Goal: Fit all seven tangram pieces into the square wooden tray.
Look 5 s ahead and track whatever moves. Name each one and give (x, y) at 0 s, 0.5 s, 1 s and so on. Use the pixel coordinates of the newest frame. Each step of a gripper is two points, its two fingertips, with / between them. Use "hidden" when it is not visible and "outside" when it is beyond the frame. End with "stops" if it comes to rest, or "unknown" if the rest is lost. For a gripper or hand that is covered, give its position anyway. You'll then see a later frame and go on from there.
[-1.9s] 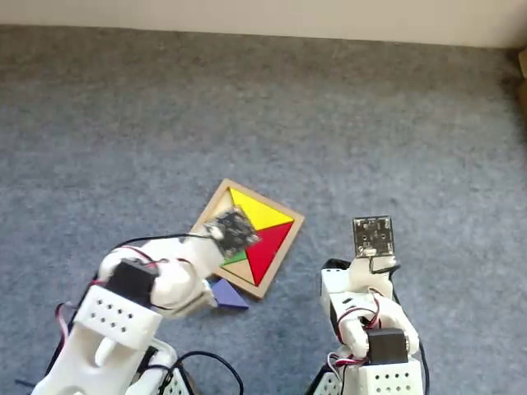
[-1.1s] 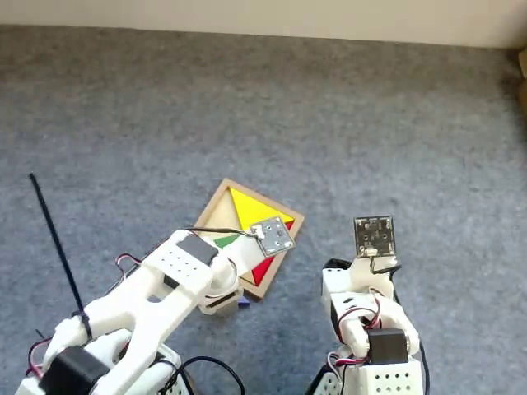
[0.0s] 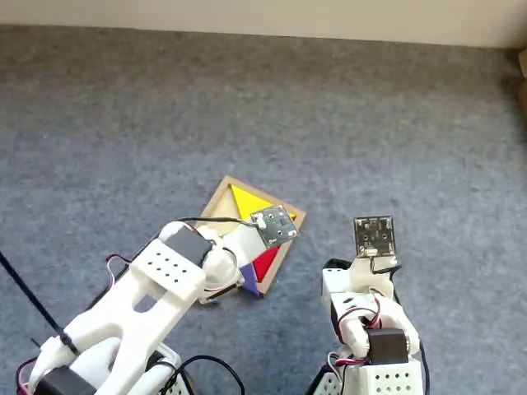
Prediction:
purple triangle: (243, 282) (243, 281) (241, 273) (223, 252) (217, 246) (217, 246) (217, 246) (216, 244) (211, 238) stops
left gripper: (218, 275)/(228, 292) (220, 272)/(231, 287) (217, 262)/(230, 276) (198, 245)/(211, 259) (180, 243)/(191, 254) (182, 235)/(194, 245) (199, 249)/(208, 257) (193, 247)/(202, 254) (190, 244)/(199, 251) (191, 227)/(200, 234) (192, 231)/(202, 237)

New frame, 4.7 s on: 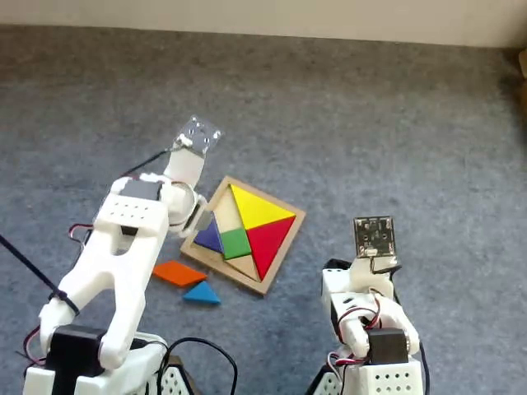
small blue triangle: (202, 294) (202, 294) (202, 294) (202, 294) (202, 294) hidden hidden hidden hidden (212, 253) (218, 247)
left gripper: (192, 218)/(202, 224) (193, 239)/(202, 246) (187, 258)/(196, 267) (186, 274)/(196, 287) (196, 287)/(207, 308) (198, 288)/(205, 304) (199, 287)/(206, 303) (200, 285)/(208, 301) (199, 276)/(207, 290) (194, 254)/(203, 267) (200, 247)/(209, 260)

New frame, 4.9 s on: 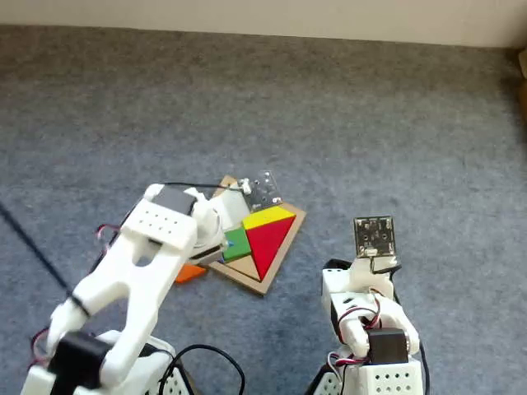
small blue triangle: (218, 247) (215, 249) (214, 247) (213, 243) (213, 242) (218, 241) (220, 240) (221, 239) (226, 228) (228, 219) (227, 217)
orange parallelogram: (178, 270) (178, 270) (173, 269) (167, 267) stops
left gripper: (202, 246)/(210, 258) (195, 251)/(204, 264) (188, 250)/(198, 263) (182, 248)/(192, 260) (180, 242)/(190, 252) (188, 232)/(198, 241) (193, 224)/(203, 232) (199, 235)/(209, 244) (212, 225)/(221, 233) (213, 215)/(222, 222) (212, 211)/(221, 220)

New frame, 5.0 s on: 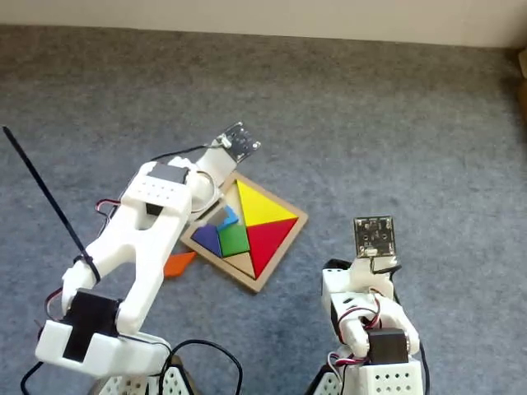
orange parallelogram: (167, 267) (167, 267) (167, 267) (167, 267) (167, 267) (167, 267) (166, 267) (162, 267) (163, 245) (178, 228) (202, 217)
left gripper: (212, 211)/(221, 220) (205, 199)/(215, 207) (191, 202)/(201, 211) (176, 204)/(187, 214) (164, 212)/(176, 224) (162, 241)/(177, 261) (160, 259)/(175, 281) (158, 259)/(170, 276) (159, 233)/(173, 245) (174, 216)/(189, 227) (197, 207)/(214, 216)

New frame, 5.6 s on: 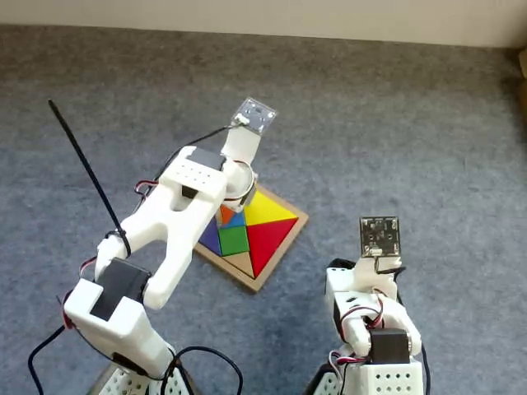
left gripper: (225, 195)/(244, 203) (217, 194)/(236, 203) (218, 195)/(236, 204) (218, 195)/(236, 204) (218, 194)/(246, 203) (212, 190)/(241, 201) (209, 188)/(235, 198) (208, 187)/(229, 195) (206, 186)/(223, 193) (202, 194)/(216, 199) (197, 197)/(207, 201)

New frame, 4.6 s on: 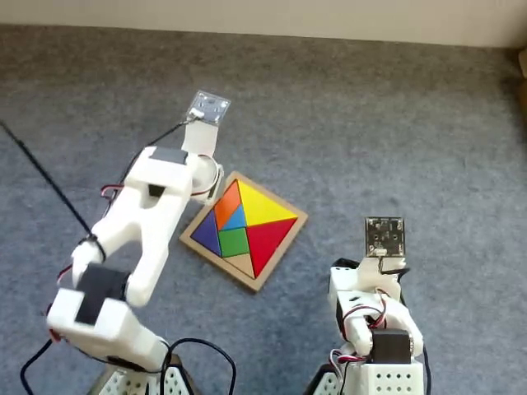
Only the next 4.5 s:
left gripper: (202, 196)/(215, 201) (196, 197)/(205, 201) (181, 202)/(189, 205) (169, 171)/(176, 172) (153, 178)/(160, 178) (144, 237)/(152, 238) (143, 264)/(151, 265) (143, 278)/(151, 280) (143, 293)/(151, 295) (143, 293)/(151, 295)
right gripper: (366, 275)/(373, 275) (366, 275)/(373, 275) (366, 275)/(373, 275) (366, 275)/(373, 275) (366, 275)/(373, 275) (366, 275)/(373, 275) (363, 282)/(370, 282) (360, 291)/(367, 291) (357, 300)/(364, 300) (357, 300)/(364, 300)

